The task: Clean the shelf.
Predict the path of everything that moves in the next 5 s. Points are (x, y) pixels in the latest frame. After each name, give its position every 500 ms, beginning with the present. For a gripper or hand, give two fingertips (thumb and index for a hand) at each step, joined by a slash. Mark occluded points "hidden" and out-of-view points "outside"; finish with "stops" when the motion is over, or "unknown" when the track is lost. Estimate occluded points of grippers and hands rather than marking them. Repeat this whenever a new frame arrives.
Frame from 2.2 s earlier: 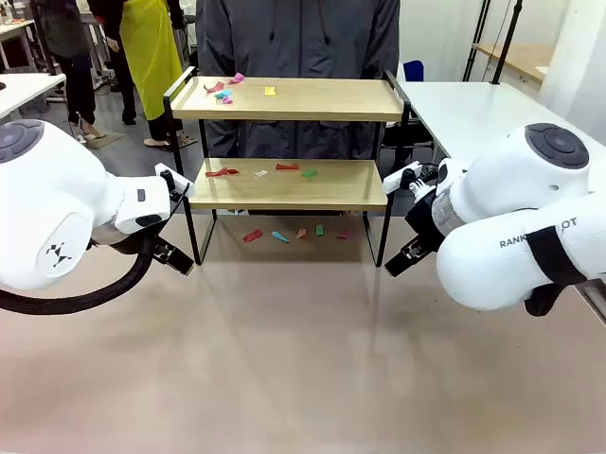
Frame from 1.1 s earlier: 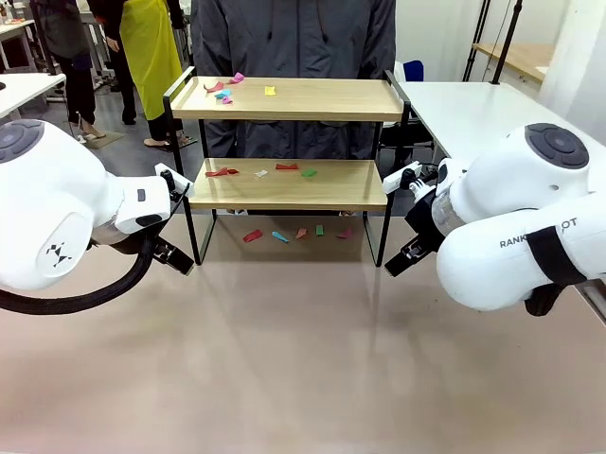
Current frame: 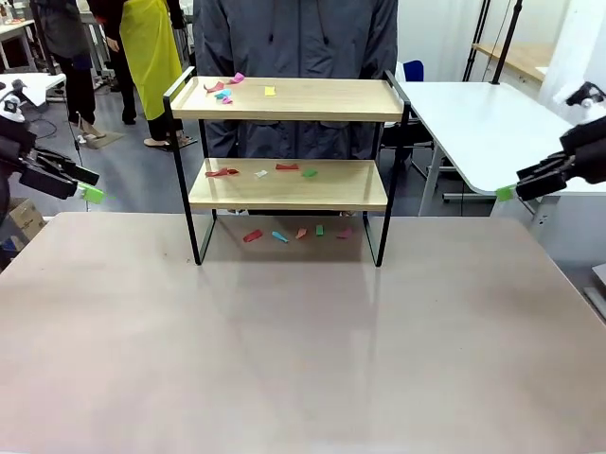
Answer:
robot's left gripper: (102, 200)/(99, 182) (106, 204)/(103, 186) (100, 199)/(97, 181) (104, 187)/(109, 166) (89, 191)/(99, 168) (85, 186)/(97, 164) (75, 175)/(90, 152) stops
robot's right gripper: (517, 178)/(496, 193) (518, 180)/(498, 195) (524, 177)/(503, 191) (536, 157)/(524, 175) (518, 175)/(513, 192) (524, 162)/(521, 178) (527, 152)/(526, 168) stops

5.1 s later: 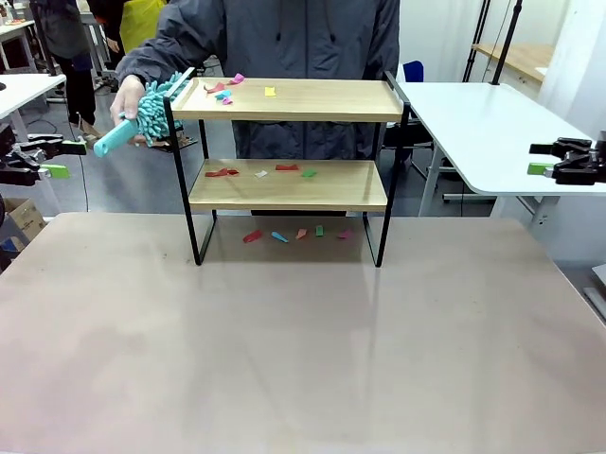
robot's left gripper: (70, 174)/(87, 151) (70, 174)/(87, 151) (70, 174)/(87, 151) (23, 125)/(39, 108) outside (70, 101)/(41, 98) (65, 96)/(36, 93) (92, 100)/(54, 93) (117, 124)/(72, 115) (134, 142)/(88, 135) (124, 150)/(109, 148)

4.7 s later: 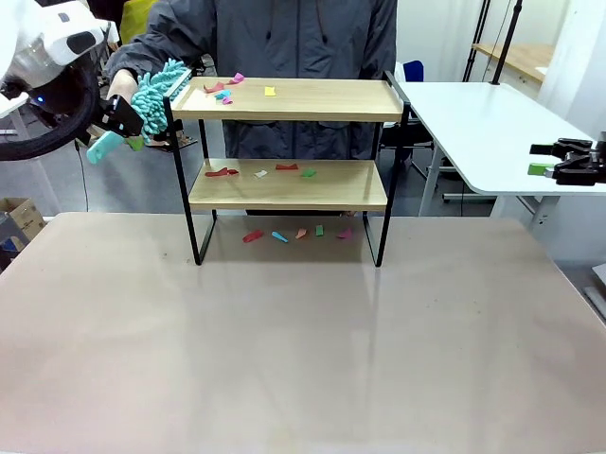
turquoise microfiber duster: (141, 108) (141, 108) (138, 108) (136, 108) (136, 114) (132, 115) (116, 154) (99, 192) (83, 231) stops
robot's left gripper: (136, 148)/(98, 143) (127, 150)/(104, 147) (113, 146)/(106, 145) (111, 146)/(105, 146) (113, 148)/(106, 147) (105, 148)/(98, 147) outside outside outside stops

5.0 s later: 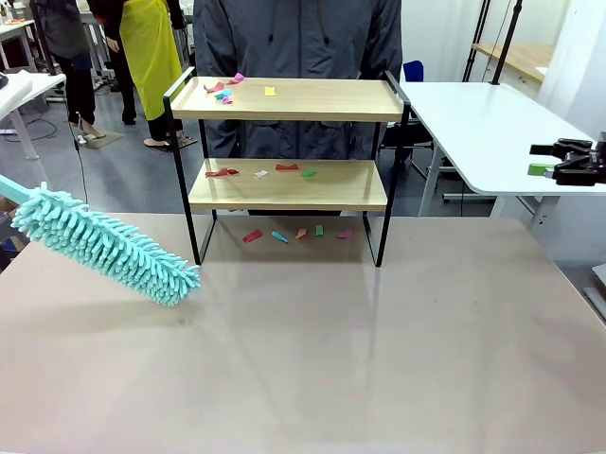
turquoise microfiber duster: (80, 232) (80, 232) (80, 232) (90, 231) (107, 227) (189, 190) (254, 167) (272, 171) (313, 168) (337, 163) (341, 172)
hand on the right: outside (324, 157)/(329, 170) (325, 157)/(329, 170) (325, 157)/(329, 170) (326, 157)/(329, 170) (328, 156)/(332, 169) (338, 151)/(344, 163) outside outside outside outside
robot's left gripper: outside outside outside outside outside (80, 165)/(82, 160) (168, 165)/(166, 162) (178, 172)/(175, 169) (268, 184)/(261, 183) (321, 179)/(313, 180) (329, 205)/(322, 205)

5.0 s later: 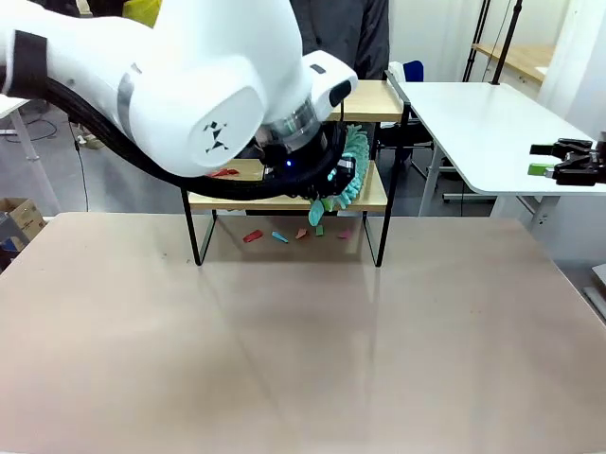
turquoise microfiber duster: (341, 172) (344, 178) (320, 183) (254, 186) (202, 183) (199, 180) (239, 174) (250, 191) (174, 240) (146, 261) (132, 269)
twisted red paper scrap: (222, 172) hidden (222, 172) hidden (199, 223) (199, 223) (199, 223) (199, 223) hidden (199, 223) (199, 223)
white paper scrap: hidden (261, 173) hidden hidden hidden (165, 240) (165, 240) (165, 240) hidden (165, 240) (165, 240)
robot's left gripper: (329, 205)/(322, 205) (339, 222)/(332, 222) (321, 231)/(314, 231) (226, 246)/(219, 246) (168, 240)/(160, 239) (178, 235)/(170, 234) (202, 215)/(195, 214) (181, 225)/(178, 222) (53, 236)/(54, 231) (7, 216)/(12, 211) outside/(2, 214)

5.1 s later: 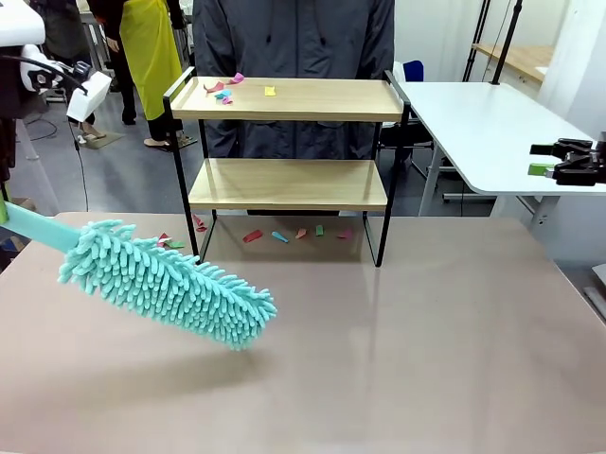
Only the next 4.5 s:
turquoise microfiber duster: (131, 269) (131, 270) (131, 270) (131, 270) (133, 268) (142, 257) (237, 154) (341, 31) (357, 29) (354, 15)
hand on the right: outside (283, 72)/(279, 64) (256, 76)/(247, 79) (255, 76)/(247, 80) (255, 77)/(246, 80) (255, 77)/(246, 80) outside outside outside outside
robot's left gripper: outside/(2, 215) outside/(2, 216) outside/(2, 217) outside/(2, 217) outside/(2, 217) (2, 214)/(7, 209) (103, 117)/(105, 112) (249, 42)/(245, 38) (266, 43)/(261, 39) (302, 45)/(295, 43)

